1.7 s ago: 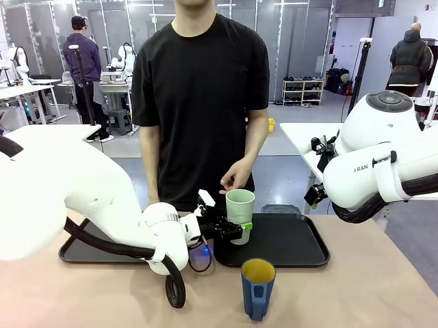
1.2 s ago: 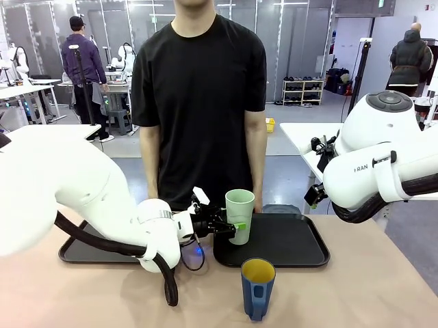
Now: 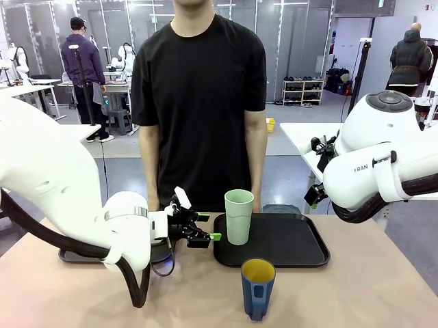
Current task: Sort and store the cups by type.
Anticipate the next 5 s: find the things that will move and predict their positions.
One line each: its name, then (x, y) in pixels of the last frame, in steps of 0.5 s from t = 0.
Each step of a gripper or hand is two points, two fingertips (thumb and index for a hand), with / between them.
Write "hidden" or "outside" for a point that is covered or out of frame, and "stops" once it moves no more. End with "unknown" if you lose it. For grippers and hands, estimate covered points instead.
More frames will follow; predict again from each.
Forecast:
hand on the left: (159, 220)/(155, 230) (158, 220)/(154, 230) (158, 220)/(154, 230) (159, 220)/(155, 230) (159, 220)/(155, 230) (158, 220)/(154, 230) (156, 219)/(152, 229) (151, 217)/(146, 228) (145, 216)/(141, 226) (148, 217)/(144, 227) (153, 218)/(148, 228)
hand on the right: (253, 216)/(256, 225) (253, 216)/(256, 225) (253, 216)/(256, 225) (253, 216)/(256, 225) (248, 197)/(251, 203) (235, 149)/(238, 147) (225, 116)/(228, 109) (226, 140)/(233, 145) (228, 164)/(237, 180) (229, 172)/(239, 191) (232, 175)/(240, 195)
robot's left gripper: (220, 233)/(209, 216) (220, 233)/(209, 215) (220, 233)/(209, 215) (220, 233)/(210, 215) (193, 233)/(188, 210) (151, 243)/(151, 217) (111, 254)/(117, 225) (70, 256)/(83, 228) stops

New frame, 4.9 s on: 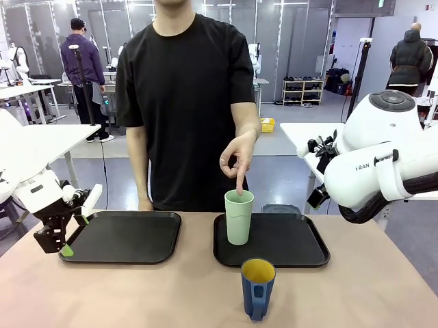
hand on the left: (151, 218)/(147, 228) (158, 218)/(154, 229) (162, 219)/(158, 229) stops
robot's right gripper: (339, 189)/(316, 205) (341, 201)/(334, 224) (342, 211)/(342, 236) (342, 210)/(342, 235) (339, 236)/(348, 264) (314, 252)/(325, 282) (297, 262)/(306, 292) (289, 272)/(298, 302) (284, 278)/(292, 309) (280, 273)/(287, 304) (276, 268)/(282, 298)

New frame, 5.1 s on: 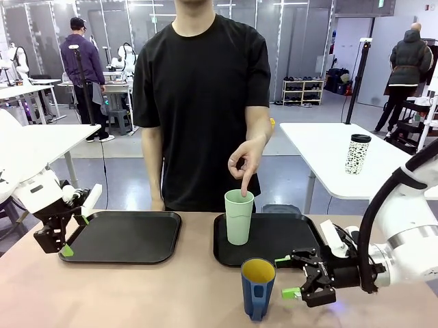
blue mug with yellow interior: (258, 288) (258, 288) (258, 288) (258, 288) (258, 288) (258, 288) (258, 288) (257, 287) (255, 286) (248, 278) (239, 266)
hand on the right: (237, 177)/(244, 196) (236, 176)/(243, 196) (236, 176)/(243, 196) (235, 176)/(242, 195) (235, 176)/(241, 196) (234, 177)/(241, 196) (234, 178)/(241, 197) (234, 178)/(241, 197) (236, 176)/(244, 195) (243, 186)/(250, 201) (252, 205)/(258, 215)
robot's right gripper: (277, 267)/(283, 297) (278, 268)/(284, 297) (276, 272)/(282, 301) (271, 280)/(278, 309) (264, 281)/(269, 309) (257, 279)/(263, 307) (250, 279)/(256, 307) (243, 285)/(248, 311) (238, 288)/(242, 305) (235, 282)/(239, 302) (223, 264)/(226, 284)

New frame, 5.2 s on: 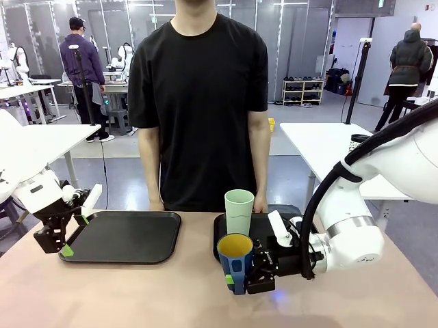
blue mug with yellow interior: (235, 262) (236, 263) (220, 261) (183, 249) (164, 235) (150, 230) (140, 232) (139, 231) (146, 229) stops
robot's right gripper: (221, 262)/(223, 283) (222, 264)/(225, 284) (205, 262)/(206, 282) (168, 249)/(164, 266) (152, 231)/(145, 246) (141, 226)/(131, 239) (135, 229)/(123, 242) (136, 227)/(123, 239) (143, 227)/(130, 238) (146, 226)/(133, 236) (144, 229)/(131, 240)

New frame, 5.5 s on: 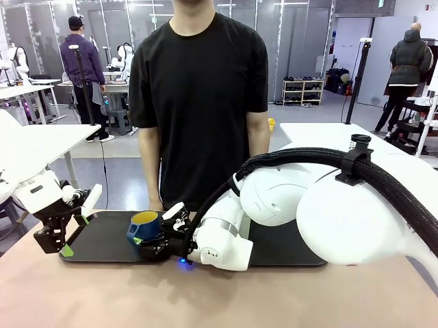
robot's right gripper: (145, 229)/(131, 240) (152, 228)/(134, 242) (153, 229)/(136, 243) (150, 232)/(133, 247) (152, 229)/(134, 244) (153, 225)/(136, 240) (158, 222)/(141, 236) (164, 229)/(146, 244) (171, 228)/(154, 243) (183, 230)/(165, 246) (182, 235)/(164, 251)

